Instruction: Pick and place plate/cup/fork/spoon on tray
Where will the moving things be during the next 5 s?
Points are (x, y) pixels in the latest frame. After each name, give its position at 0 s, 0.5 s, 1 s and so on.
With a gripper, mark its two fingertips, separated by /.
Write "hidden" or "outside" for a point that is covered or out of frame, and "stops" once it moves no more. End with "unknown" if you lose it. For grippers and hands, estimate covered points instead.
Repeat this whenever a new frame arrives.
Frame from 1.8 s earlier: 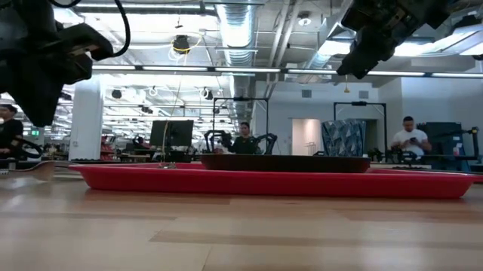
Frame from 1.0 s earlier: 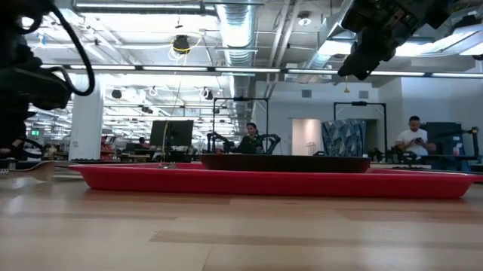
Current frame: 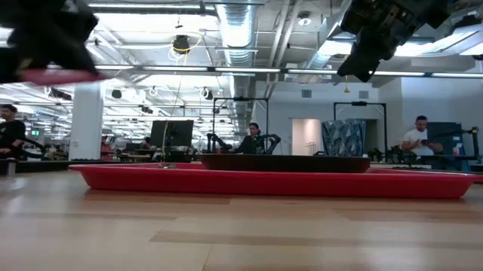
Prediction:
fork with pink handle: (86, 75) (164, 41) (229, 13) (246, 12) (255, 13) (255, 15) (260, 15) (273, 14) (278, 22) (270, 21) (259, 19)
robot's left gripper: (94, 80)/(95, 79) (184, 33)/(184, 32) (237, 11)/(237, 10) (257, 11)/(257, 11) (259, 13)/(259, 13) (258, 13)/(258, 12) (256, 16)/(255, 6) (254, 16)/outside (236, 40)/(240, 24) (235, 33)/(241, 19) (237, 20)/(243, 5)
robot's right gripper: (341, 76)/(341, 77) (327, 59)/(327, 60) (314, 24)/(313, 27) outside/(287, 20) (258, 5)/(257, 27) (249, 22)/(250, 25) (253, 26)/(253, 29) (271, 26)/(271, 30) (281, 42)/(282, 44) (261, 53)/(263, 54) (252, 46)/(254, 47)

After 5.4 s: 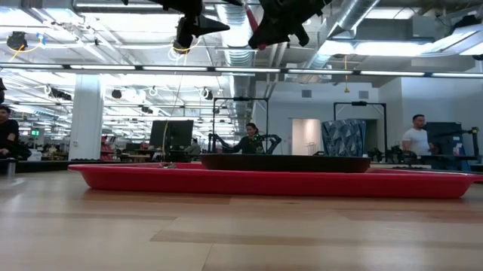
fork with pink handle: (251, 17) (248, 18) (245, 20) (241, 22) (212, 66) (182, 110) (175, 135) (183, 149) (186, 159) (183, 161) (186, 163)
robot's left gripper: (231, 26)/(242, 5) (243, 28)/(257, 12) (244, 23)/(253, 13) (245, 22)/(247, 20) (208, 52)/(210, 50) (185, 104)/(187, 102) (184, 158)/(187, 157) (190, 163)/(193, 162) (192, 162)/(194, 161) (190, 168)/(193, 168) (190, 169)/(194, 168)
robot's right gripper: (252, 46)/(253, 47) (252, 48)/(254, 49) (250, 44)/(252, 46) (249, 43)/(253, 46) (304, 49)/(308, 51) (340, 60)/(340, 60) (343, 54)/(344, 55) (342, 53)/(343, 54) (341, 52)/(341, 52) (338, 49)/(338, 49) (337, 48)/(338, 48)

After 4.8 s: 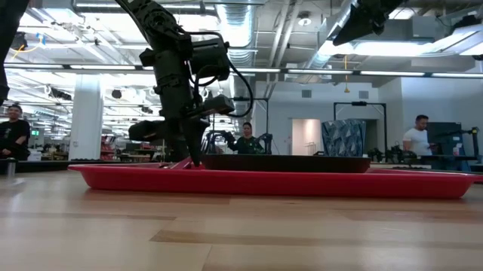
robot's left gripper: (191, 168)/(195, 167) (189, 169)/(196, 167) (183, 170)/(193, 168) (185, 170)/(194, 168) (189, 169)/(198, 167) (189, 169)/(197, 167) (188, 175)/(197, 174) (182, 176)/(189, 175) (181, 176)/(184, 176) stops

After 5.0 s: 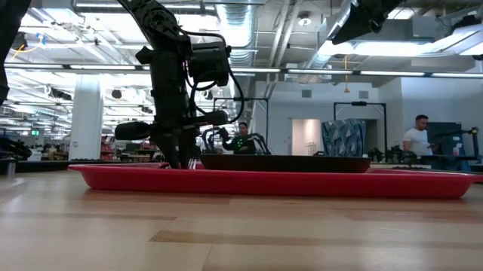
robot's left gripper: (179, 176)/(182, 175) (178, 172)/(188, 171) (173, 173)/(185, 172) (174, 173)/(186, 172) (172, 174)/(185, 172) (175, 174)/(188, 172) (194, 138)/(203, 135) (224, 90)/(224, 90) (187, 63)/(187, 63) (154, 46)/(154, 46) (136, 56)/(136, 56)
robot's right gripper: (337, 46)/(337, 47) (337, 46)/(337, 47) (337, 47)/(337, 47) (337, 47)/(337, 47) (337, 47)/(337, 47) (336, 46)/(337, 46) (336, 46)/(336, 46) (328, 23)/(328, 23) (311, 5)/(311, 5) (314, 25)/(314, 25) (350, 38)/(350, 38)

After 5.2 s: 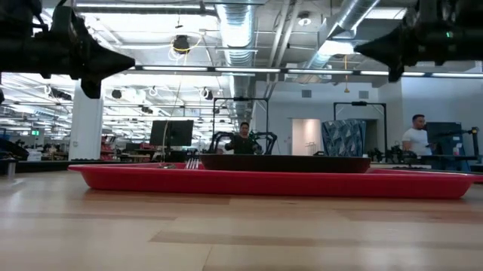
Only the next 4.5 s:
robot's left gripper: (135, 62)/(135, 62) (134, 69)/(134, 69) (134, 72)/(134, 72) stops
robot's right gripper: (357, 50)/(357, 50) (367, 67)/(367, 67) (368, 96)/(367, 97) (369, 107)/(368, 109) stops

